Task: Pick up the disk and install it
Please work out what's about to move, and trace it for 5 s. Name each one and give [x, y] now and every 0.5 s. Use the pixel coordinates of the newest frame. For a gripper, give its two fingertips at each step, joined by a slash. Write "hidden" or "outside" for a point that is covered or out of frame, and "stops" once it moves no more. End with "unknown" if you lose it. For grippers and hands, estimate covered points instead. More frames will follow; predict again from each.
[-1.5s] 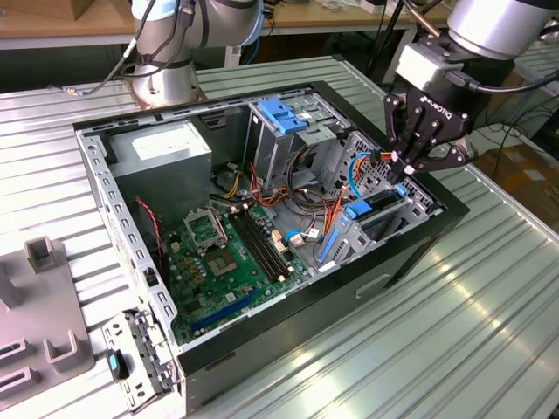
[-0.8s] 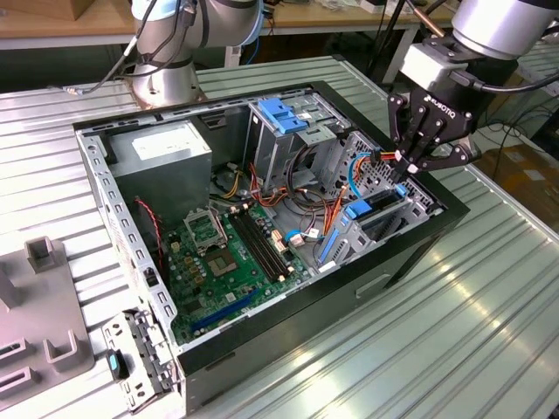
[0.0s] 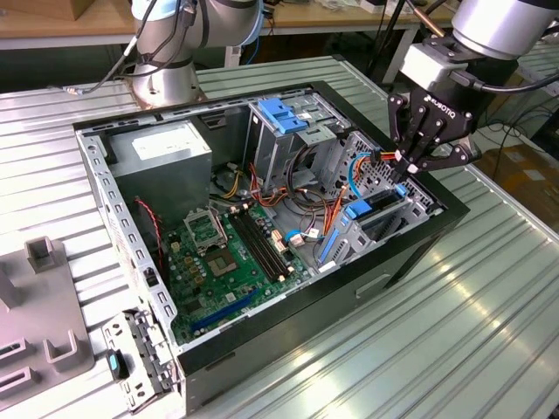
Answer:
gripper: [401, 176]/[402, 176] [401, 176]/[402, 176] [402, 175]/[402, 176] [403, 174]/[403, 174] [404, 171]/[404, 171] [407, 168]/[408, 168] [410, 164]/[410, 165] stops

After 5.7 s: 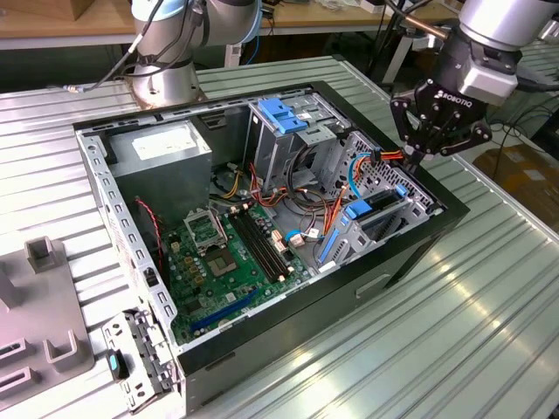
gripper: [410, 164]/[410, 164] [411, 164]/[411, 164] [410, 159]/[411, 160] [407, 155]/[407, 155] [404, 149]/[404, 149] [402, 145]/[403, 145] [399, 141]/[404, 143] [396, 141]/[406, 143] [397, 141]/[407, 143] [399, 144]/[408, 145] [402, 146]/[411, 146]

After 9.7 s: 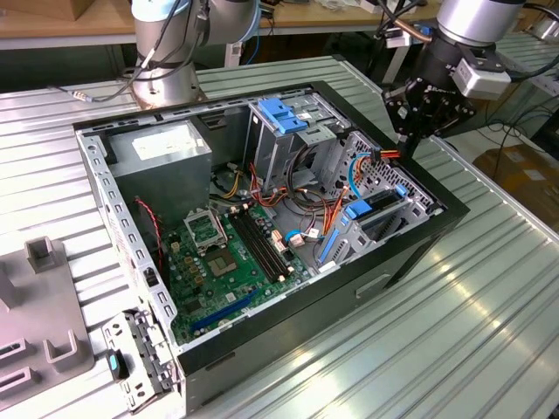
black power cable connector: [403, 155] [397, 158] [391, 160] [384, 162] [380, 163] [380, 164] [384, 164] stops
gripper: [403, 148]/[407, 149] [397, 151]/[402, 151] [391, 153]/[396, 153] [383, 156]/[387, 157] [379, 158]/[384, 159] [381, 159]/[386, 159] [385, 158]/[390, 159] stops

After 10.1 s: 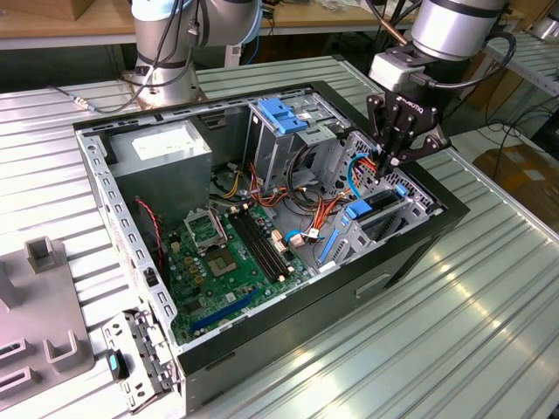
black power cable connector: [378, 172] [378, 172] [378, 172] [378, 172] [379, 173] [380, 177] [381, 181] [382, 184] [383, 188] stops
gripper: [384, 167]/[387, 170] [384, 167]/[387, 170] [384, 167]/[387, 170] [384, 167]/[387, 170] [386, 170]/[389, 173] [388, 176]/[391, 178] [390, 181]/[393, 184] stops

